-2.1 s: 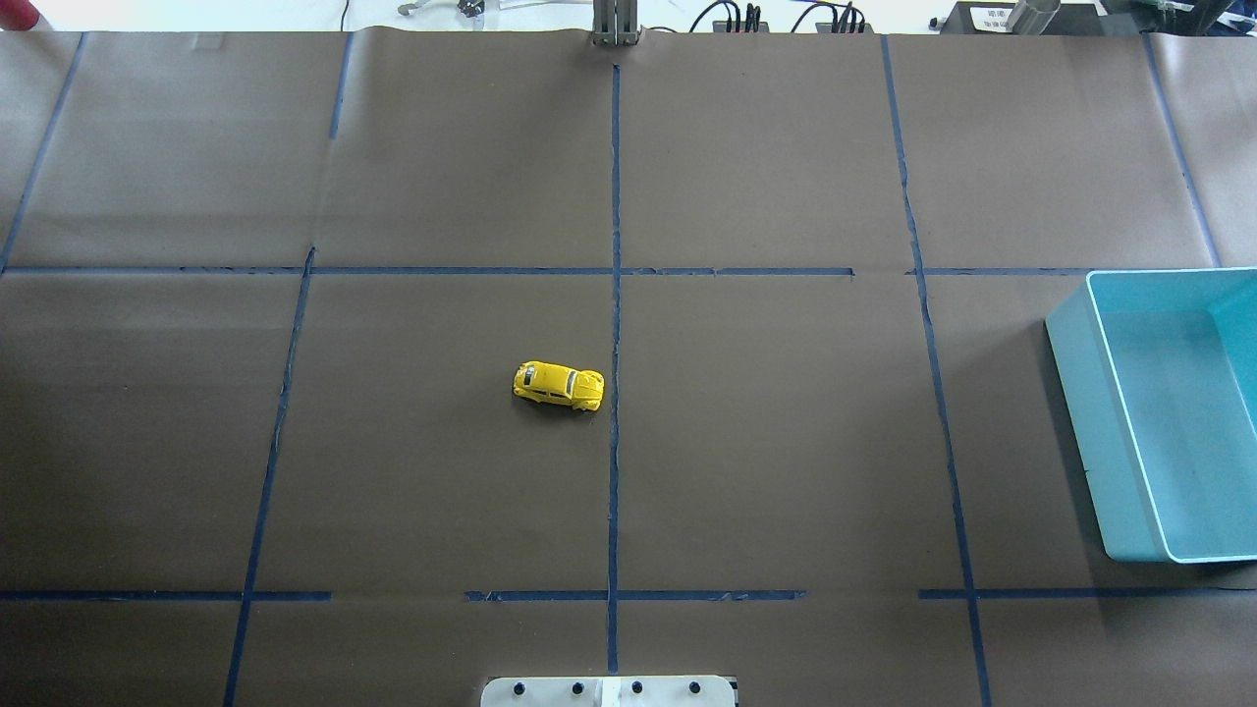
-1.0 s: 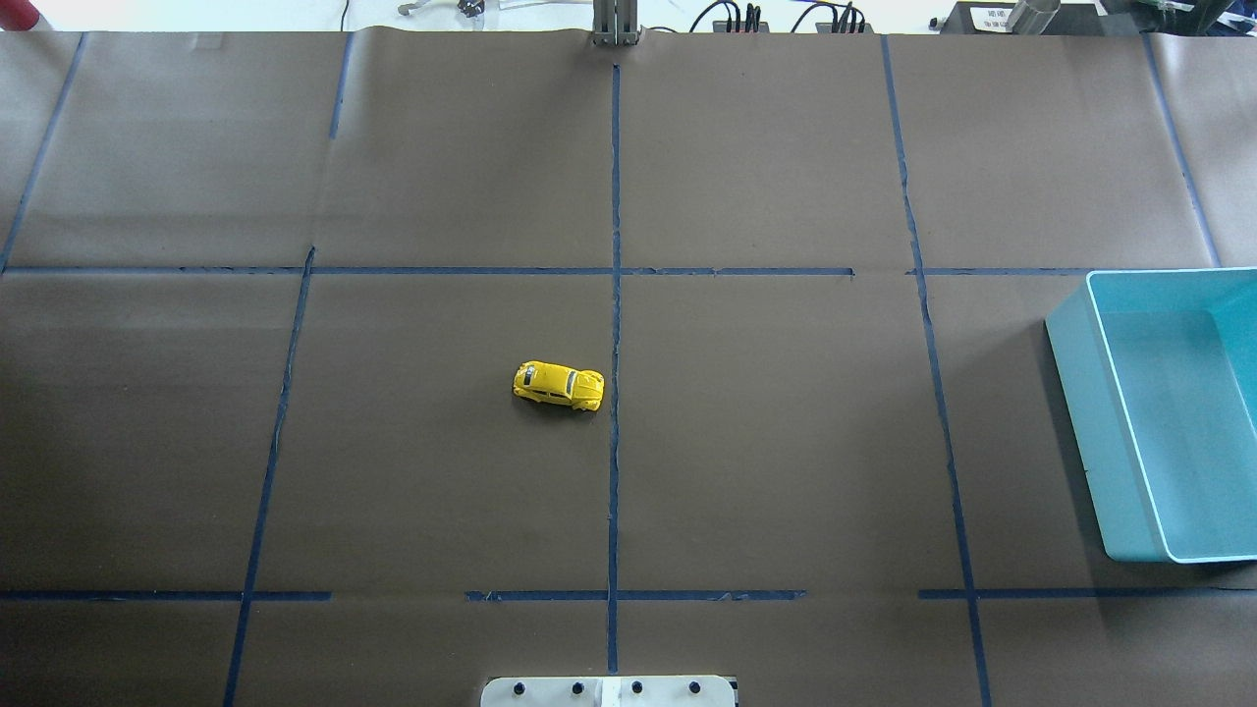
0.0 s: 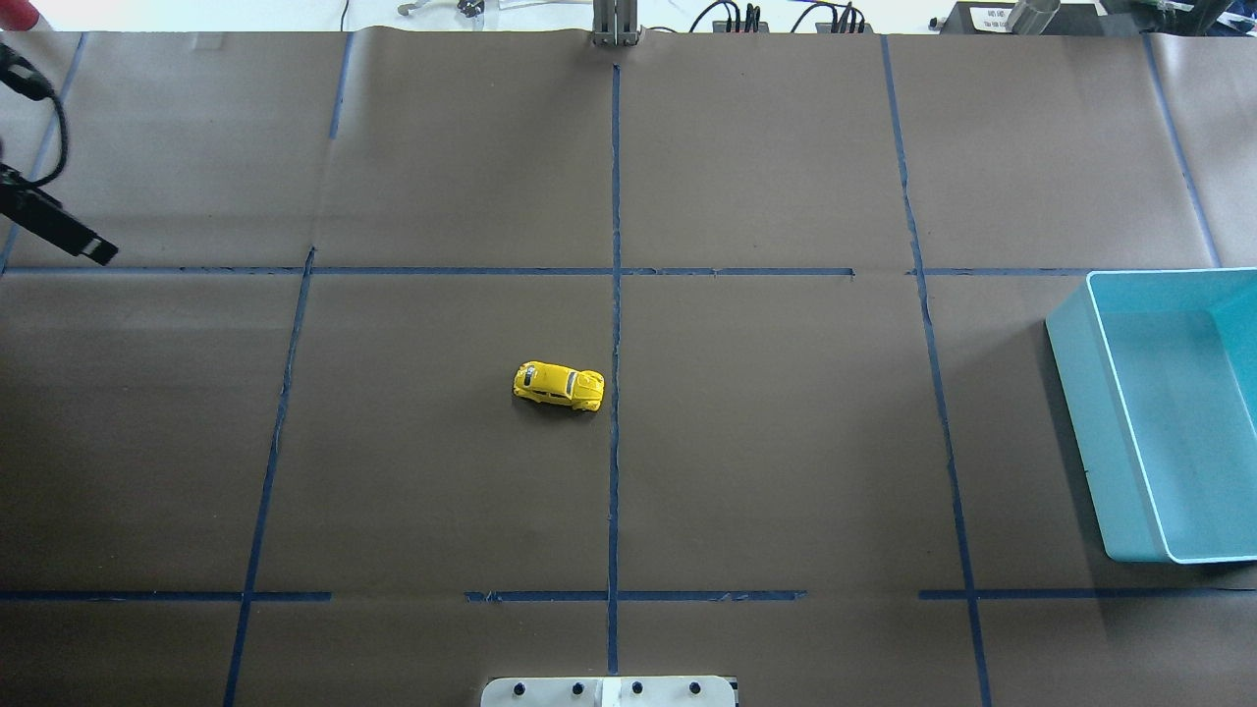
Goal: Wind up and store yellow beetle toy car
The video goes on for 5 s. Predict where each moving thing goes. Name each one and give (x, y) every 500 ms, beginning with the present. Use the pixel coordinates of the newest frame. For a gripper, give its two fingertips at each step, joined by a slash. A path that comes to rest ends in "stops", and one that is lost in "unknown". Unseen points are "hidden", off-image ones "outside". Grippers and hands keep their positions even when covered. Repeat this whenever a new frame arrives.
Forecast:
robot's left gripper: (168, 221)/(210, 269) (400, 266)/(430, 330) (507, 344)/(535, 418) (570, 332)/(570, 411) (599, 347)/(586, 423) (590, 340)/(575, 412) (593, 347)/(577, 417) (592, 361)/(575, 429) (585, 359)/(568, 424) (581, 362)/(567, 418) (580, 374)/(571, 411)

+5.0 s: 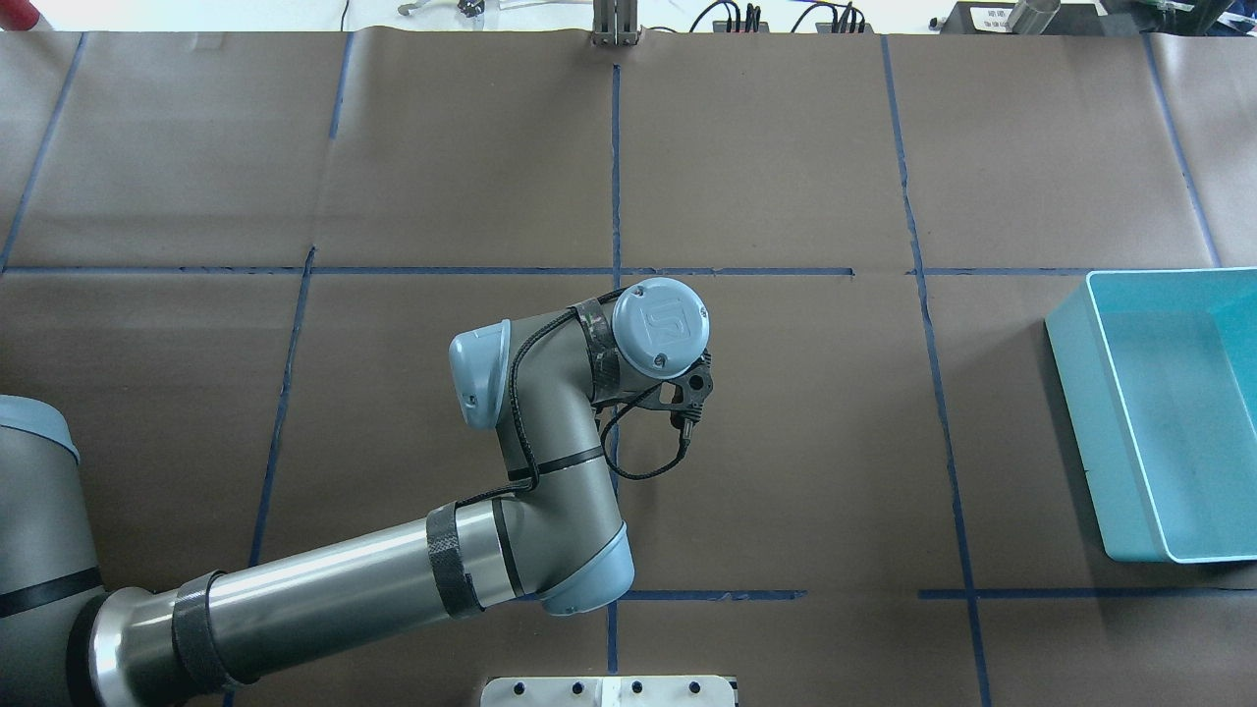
yellow beetle toy car: hidden hidden (617, 373) (618, 373) (620, 375) (621, 377) (618, 378) (611, 379) (602, 379) (593, 381) (584, 382)
robot's left gripper: (579, 374)/(570, 411) (593, 373)/(589, 411) (623, 360)/(622, 399) (633, 357)/(632, 396) (635, 359)/(634, 398) (635, 361)/(634, 400) (633, 362)/(632, 400) (628, 364)/(626, 402) (620, 362)/(618, 400) (610, 365)/(608, 403) (602, 367)/(600, 405)

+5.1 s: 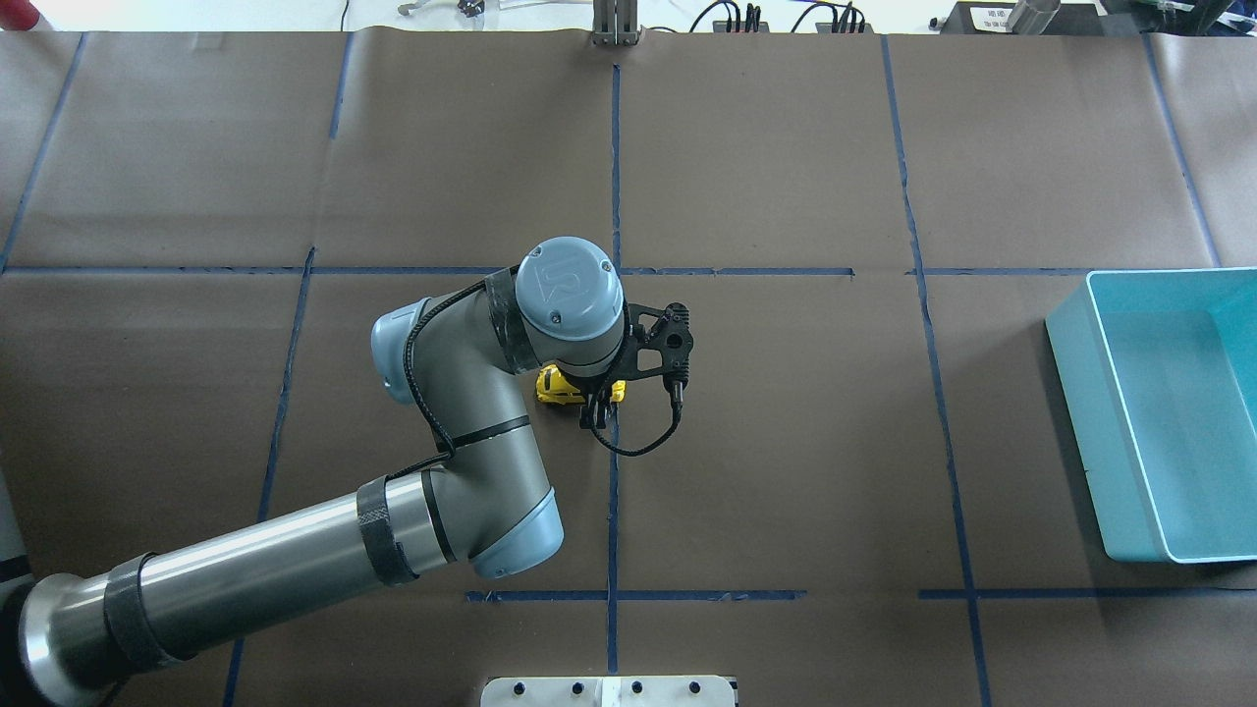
yellow beetle toy car: (581, 383) (566, 383) (558, 382) (549, 382) (541, 381) (519, 382) (498, 381) (485, 381) (479, 383) (575, 388) (700, 395)
robot's left gripper: (599, 368)/(597, 406) (584, 368)/(582, 407) (575, 367)/(573, 405) (568, 364)/(565, 402) (556, 364)/(553, 402) (539, 367)/(536, 406) (518, 366)/(515, 404) (500, 363)/(497, 401) (497, 366)/(493, 404) (498, 365)/(493, 418) (496, 352)/(490, 422)

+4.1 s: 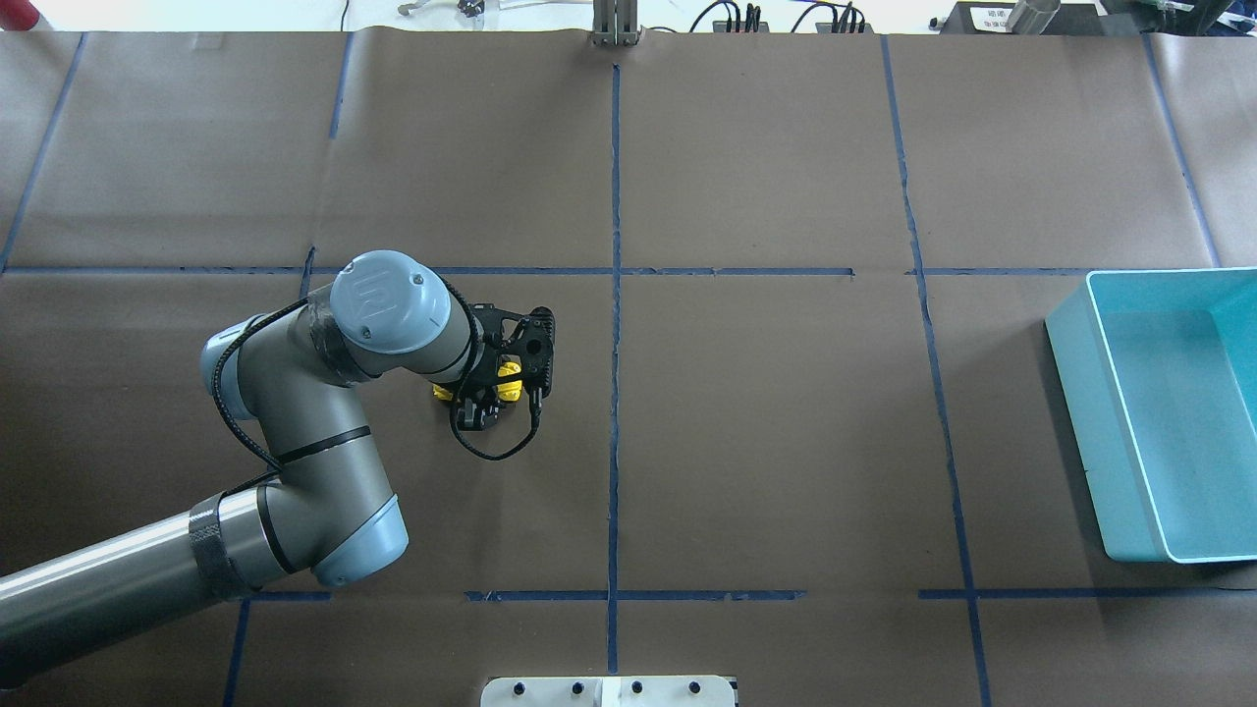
yellow beetle toy car: (477, 383) (603, 390) (728, 397) (854, 404) (935, 405) (966, 407) stops
robot's left gripper: (497, 367)/(493, 405) (498, 360)/(492, 421) (496, 352)/(490, 422) (494, 346)/(488, 416) (435, 295)/(433, 366) (280, 257)/(287, 328) (57, 234)/(86, 299) outside outside outside outside
robot's right gripper: outside outside outside outside outside outside outside outside (1188, 330)/(1244, 291) (1048, 389)/(1081, 330) (987, 441)/(993, 367)

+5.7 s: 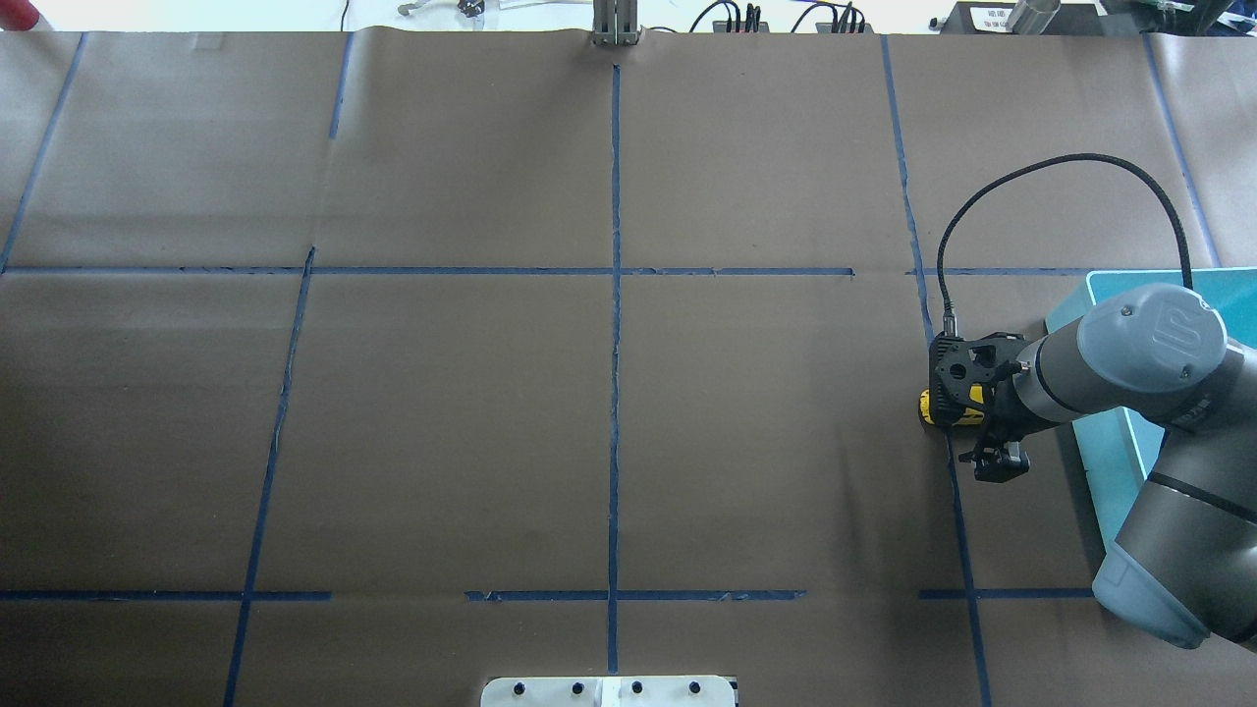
yellow beetle toy car: (966, 407) (966, 407) (966, 407) (966, 407) (965, 405) (986, 398) (1093, 396) (1188, 398) (1212, 421) stops
robot's right gripper: (964, 460)/(962, 387) (968, 449)/(965, 377) (976, 448)/(972, 377) (969, 445)/(965, 376) (964, 438)/(961, 384) (971, 416)/(969, 381) (1082, 390)/(1080, 351) (1191, 425)/(1184, 385) (1223, 449)/(1212, 412) (1216, 449)/(1206, 413) (1210, 447)/(1199, 405)

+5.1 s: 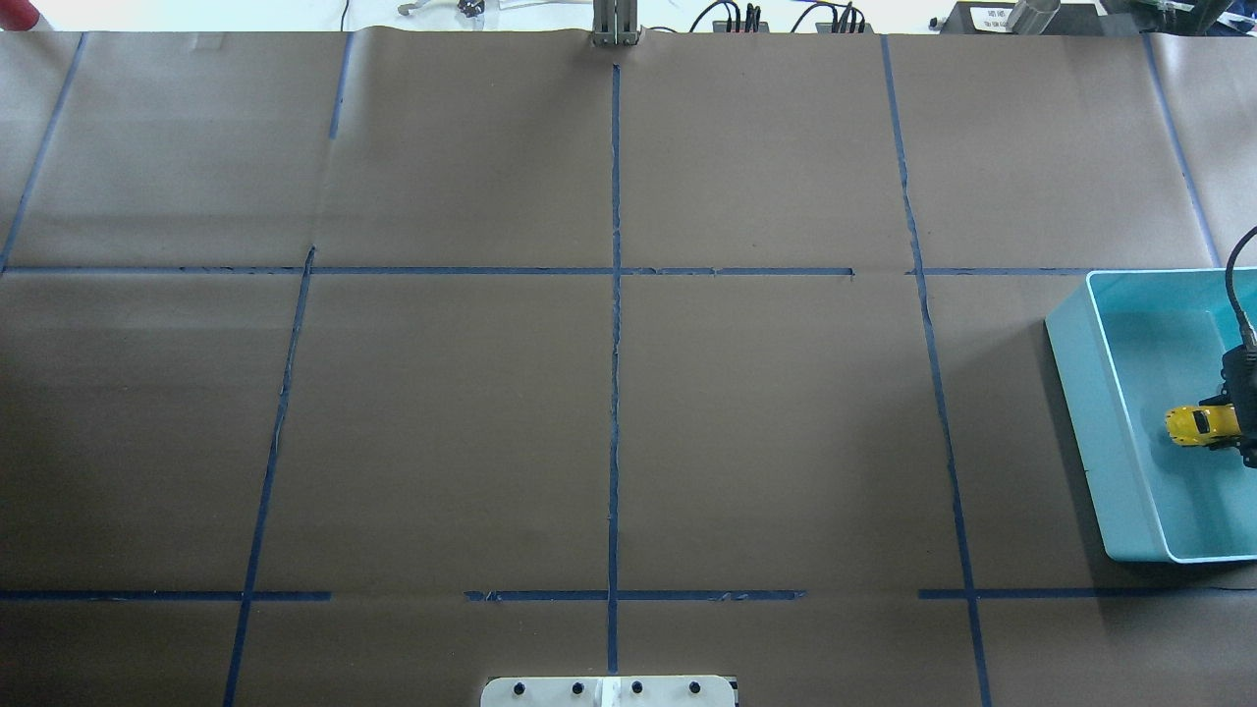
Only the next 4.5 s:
robot's right gripper: (1210, 450)/(1197, 398) (1228, 449)/(1213, 375) outside outside outside outside outside outside outside outside

